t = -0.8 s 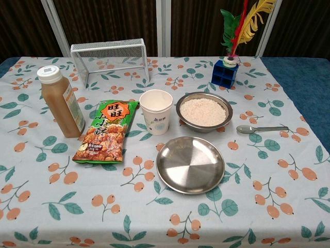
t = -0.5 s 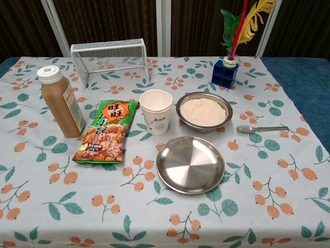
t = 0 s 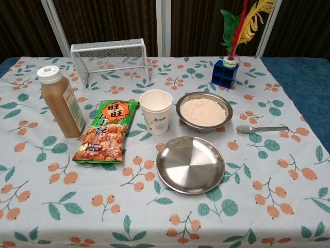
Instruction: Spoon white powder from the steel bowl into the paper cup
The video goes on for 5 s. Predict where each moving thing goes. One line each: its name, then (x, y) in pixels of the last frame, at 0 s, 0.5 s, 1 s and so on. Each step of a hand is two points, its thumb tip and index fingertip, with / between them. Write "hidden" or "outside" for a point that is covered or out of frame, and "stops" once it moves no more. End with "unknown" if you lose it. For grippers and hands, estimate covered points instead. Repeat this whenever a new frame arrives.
clear plastic spoon: (260, 129) (260, 129) (260, 129) (260, 129) (260, 129) (265, 124) (266, 114) (247, 90) (222, 100) (213, 106) (214, 105)
five-fingered robot hand: outside (295, 129)/(287, 110) (276, 131)/(275, 122) (273, 132)/(273, 126) (271, 133)/(272, 127) (276, 128)/(280, 122) (278, 116)/(283, 110) (260, 88)/(264, 81) (236, 95)/(235, 92) (225, 101)/(221, 100) (227, 103)/(226, 99)

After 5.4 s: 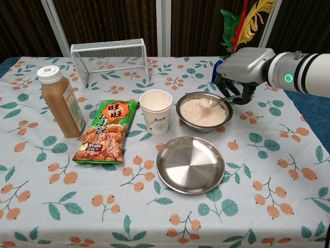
clear plastic spoon: (219, 101) (218, 88) (189, 79) (170, 81) (163, 80) (159, 81) (161, 80) (173, 74) (186, 110) (195, 151) (192, 167)
five-fingered robot hand: (234, 101)/(238, 95) (232, 88)/(237, 82) (204, 78)/(208, 70) (184, 74)/(184, 67) (173, 69)/(170, 66) (168, 70)/(164, 67) (172, 69)/(168, 65) (188, 66)/(182, 62) (200, 107)/(200, 100) (209, 151)/(211, 140) (222, 153)/(213, 135)

